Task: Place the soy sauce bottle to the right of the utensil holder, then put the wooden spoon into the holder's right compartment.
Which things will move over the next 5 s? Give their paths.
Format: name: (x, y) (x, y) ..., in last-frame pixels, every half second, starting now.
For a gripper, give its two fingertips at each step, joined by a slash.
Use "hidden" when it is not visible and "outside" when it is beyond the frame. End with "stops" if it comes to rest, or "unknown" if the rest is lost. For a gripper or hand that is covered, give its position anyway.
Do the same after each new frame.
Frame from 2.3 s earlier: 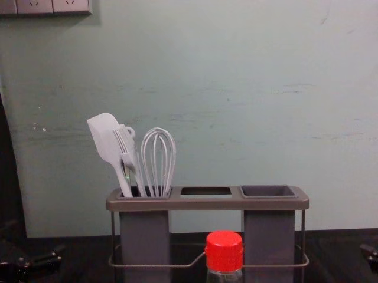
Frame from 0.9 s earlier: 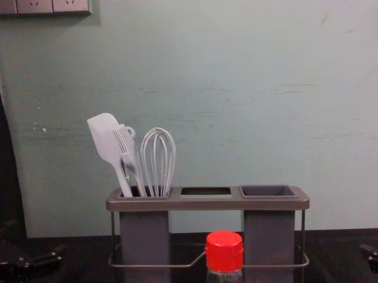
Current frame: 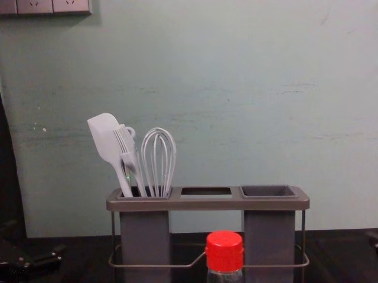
soy sauce bottle with red cap: (224, 261) (224, 261) (224, 261) (224, 261) (224, 261) (224, 261) (224, 261) (224, 261) (225, 259) (265, 246) (375, 271)
right gripper: (369, 235)/(377, 213) outside outside (276, 280)/(304, 236) (223, 275)/(258, 233) (205, 276)/(242, 237) (202, 275)/(235, 243) (208, 269)/(232, 249) (213, 265)/(231, 249) (255, 241)/(274, 225) outside

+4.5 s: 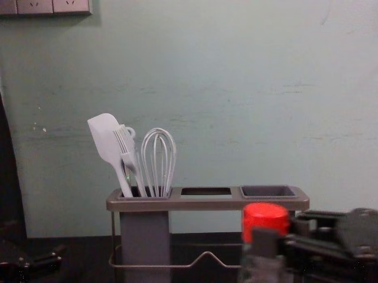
soy sauce bottle with red cap: (265, 246) (375, 271) hidden (354, 235) (335, 236) (332, 237) (329, 238) stops
right gripper: (255, 241)/(274, 225) outside outside (350, 190)/(365, 185) (330, 192)/(345, 187) (325, 194)/(346, 187) (319, 196)/(347, 187) (314, 210)/(346, 200) (309, 240)/(342, 232) (304, 271)/(337, 263) outside

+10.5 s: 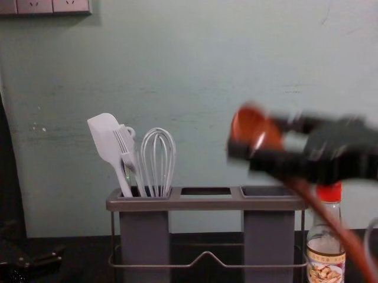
wooden spoon: (299, 187) (302, 115) (270, 104) (245, 106) (238, 126) (233, 144) (264, 155) (255, 164) (246, 174) (242, 177) (242, 177)
right gripper: (231, 150)/(263, 123) (248, 66)/(282, 50) (223, 64)/(257, 50) (200, 71)/(232, 56) (192, 94)/(223, 78) (190, 112)/(221, 91) (239, 126)/(271, 101) (244, 139)/(277, 115) (250, 152)/(282, 128) (282, 134)/(320, 113) (339, 155)/(364, 135)

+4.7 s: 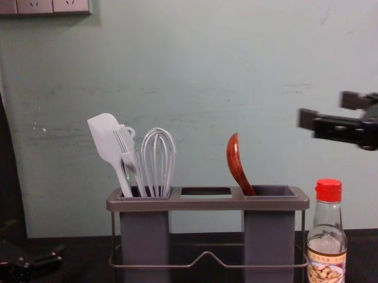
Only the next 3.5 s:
right gripper: (302, 119)/(344, 100) (363, 180)/(377, 159) (370, 243)/(377, 221) (366, 253)/(377, 229) stops

